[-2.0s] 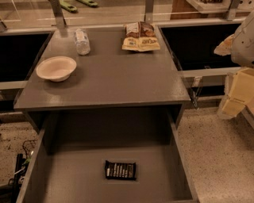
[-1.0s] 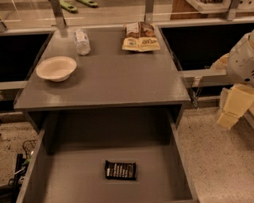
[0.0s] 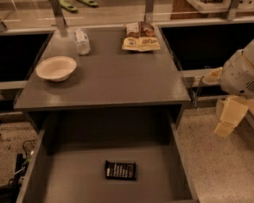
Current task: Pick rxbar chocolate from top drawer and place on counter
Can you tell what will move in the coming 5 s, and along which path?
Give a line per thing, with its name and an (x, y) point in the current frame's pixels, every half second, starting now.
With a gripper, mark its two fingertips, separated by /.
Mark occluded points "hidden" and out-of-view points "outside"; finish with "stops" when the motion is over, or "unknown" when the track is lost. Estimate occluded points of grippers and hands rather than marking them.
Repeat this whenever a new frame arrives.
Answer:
robot gripper with beige fingers: (219, 136)/(202, 81) (215, 149)/(191, 87) (210, 157)/(184, 92) (205, 162)/(181, 98) (200, 168)/(177, 104) (181, 170)/(163, 112) (177, 172)/(160, 114) (169, 174)/(152, 117) (164, 177)/(144, 120) (158, 180)/(147, 122) (157, 180)/(148, 123)

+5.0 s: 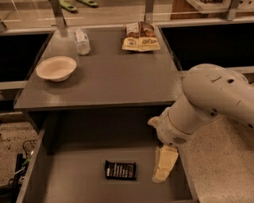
robot gripper with beige fingers: (157, 180)/(148, 123) (153, 181)/(144, 124) (149, 183)/(141, 127) (144, 185)/(137, 130) (140, 188)/(134, 134) (138, 187)/(133, 134) (136, 187)/(132, 135) (124, 182)/(122, 132) (120, 181)/(118, 131) (120, 188)/(120, 136) (119, 191)/(121, 138)

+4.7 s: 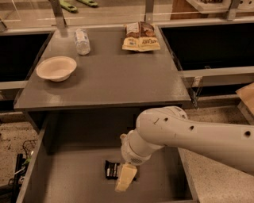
black rxbar chocolate bar: (121, 170) (121, 170) (121, 170) (121, 170) (121, 170) (121, 170) (121, 170) (121, 170) (121, 168) (122, 164) (123, 163)
robot gripper with beige fingers: (119, 190)/(121, 137) (119, 191)/(121, 139) (119, 192)/(122, 140) (120, 193)/(122, 142) (120, 193)/(123, 145) (120, 195)/(123, 147) (119, 194)/(123, 147) (118, 190)/(123, 146) (118, 183)/(122, 147) (117, 175)/(120, 148) (118, 173)/(120, 150)

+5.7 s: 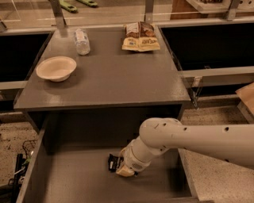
black rxbar chocolate bar: (123, 165) (121, 162) (118, 156) (123, 146) (128, 135) (134, 122) (142, 105) (146, 93) (145, 88) (138, 84) (132, 81)
robot gripper with beige fingers: (119, 173)/(121, 154) (116, 170)/(118, 153) (114, 165)/(115, 148) (119, 154)/(120, 137) (124, 143)/(125, 127) (129, 131)/(130, 114) (137, 115)/(138, 96) (141, 103)/(142, 85) (140, 97)/(141, 79) (134, 92)/(134, 75) (128, 88)/(129, 73)

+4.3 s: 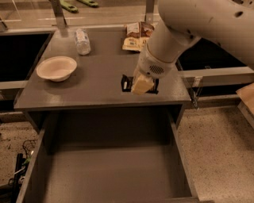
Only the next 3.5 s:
black rxbar chocolate bar: (140, 85) (134, 82) (128, 82) (123, 84) (121, 85) (121, 85) (121, 90) (121, 95)
robot gripper with beige fingers: (135, 93)/(136, 76) (130, 89)/(130, 74) (125, 90)/(125, 74) (120, 92)/(120, 76) (118, 93)/(118, 77) (118, 93)/(118, 77) (118, 96)/(117, 78) (119, 103)/(117, 73)

